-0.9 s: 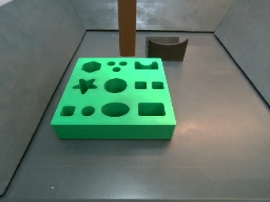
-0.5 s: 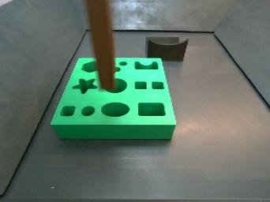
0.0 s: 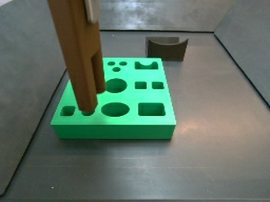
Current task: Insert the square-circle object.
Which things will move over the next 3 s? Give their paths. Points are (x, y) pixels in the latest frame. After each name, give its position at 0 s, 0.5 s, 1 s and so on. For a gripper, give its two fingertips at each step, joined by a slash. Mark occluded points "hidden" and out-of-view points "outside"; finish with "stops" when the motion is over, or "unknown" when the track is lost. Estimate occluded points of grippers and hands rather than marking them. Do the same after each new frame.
brown two-pronged square-circle peg: (80, 50) (72, 67) (69, 70) (68, 73) (70, 75) (72, 83) (70, 92)
gripper: (96, 16)/(65, 13) (85, 51)/(65, 43) (78, 60)/(67, 49) (68, 66)/(67, 52) (63, 67)/(71, 53) (68, 80)/(76, 67) (65, 88)/(73, 74)

